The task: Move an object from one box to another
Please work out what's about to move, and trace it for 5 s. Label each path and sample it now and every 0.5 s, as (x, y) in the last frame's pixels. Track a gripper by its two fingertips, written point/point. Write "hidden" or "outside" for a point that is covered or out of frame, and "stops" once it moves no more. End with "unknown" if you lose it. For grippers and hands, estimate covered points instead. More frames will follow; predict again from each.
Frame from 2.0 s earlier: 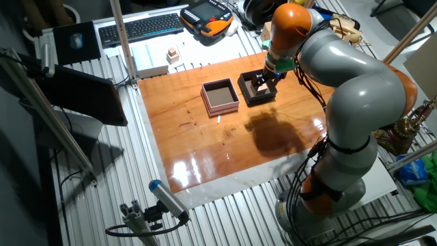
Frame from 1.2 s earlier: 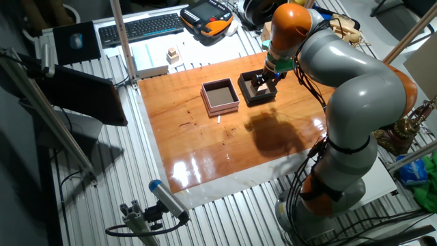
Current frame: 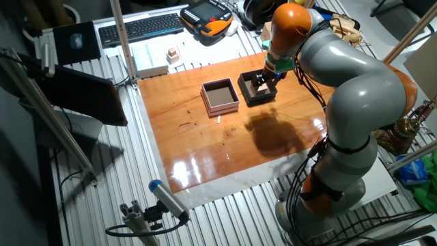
gripper: (256, 89)/(273, 85) (260, 89)/(269, 86) (263, 88)/(266, 87) (264, 88)/(264, 88) (264, 88)/(264, 88) (264, 87)/(264, 87) (265, 84)/(265, 84) (264, 82)/(264, 82) stops

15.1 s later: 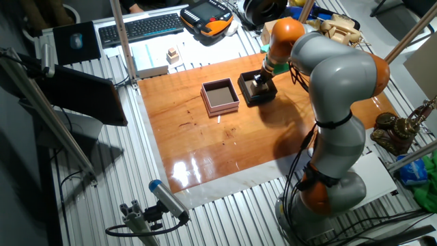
small wooden cube: (260, 83) (259, 83) (256, 84) (252, 85) (247, 86) (244, 87) (241, 87) (238, 87) (230, 92) (221, 97) (221, 100)
gripper: (258, 84)/(262, 83) (259, 84)/(262, 83) (255, 86)/(259, 85) (250, 87)/(254, 86) (246, 88)/(250, 88) (245, 89)/(248, 88) (245, 89)/(248, 88) (241, 89)/(244, 88) (231, 93)/(234, 92) (220, 99)/(224, 99) (221, 101)/(225, 101)

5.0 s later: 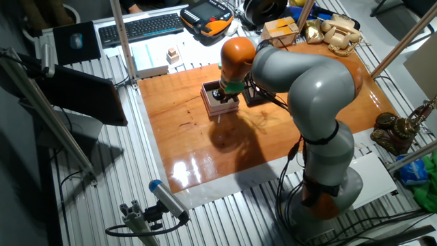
gripper: (221, 101)/(225, 101) (221, 104)/(225, 104) (221, 105)/(225, 104) (221, 106)/(225, 105) (221, 107)/(224, 107) (220, 107)/(224, 106) (219, 107)/(225, 106) (220, 104)/(225, 103) (225, 98)/(227, 98) (234, 88)/(234, 88) (244, 84)/(244, 84)

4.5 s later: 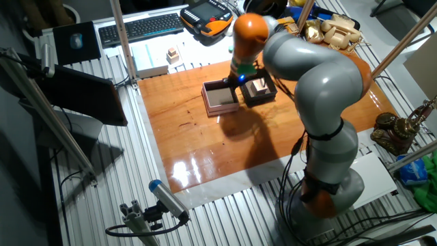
gripper: (232, 90)/(232, 90) (243, 84)/(243, 84) (248, 84)/(248, 84) (253, 86)/(253, 86) (255, 85)/(255, 85) (256, 85)/(256, 85) (256, 85)/(256, 85) (256, 85)/(256, 85) (258, 84)/(258, 84) (260, 83)/(260, 83) (258, 83)/(262, 82)

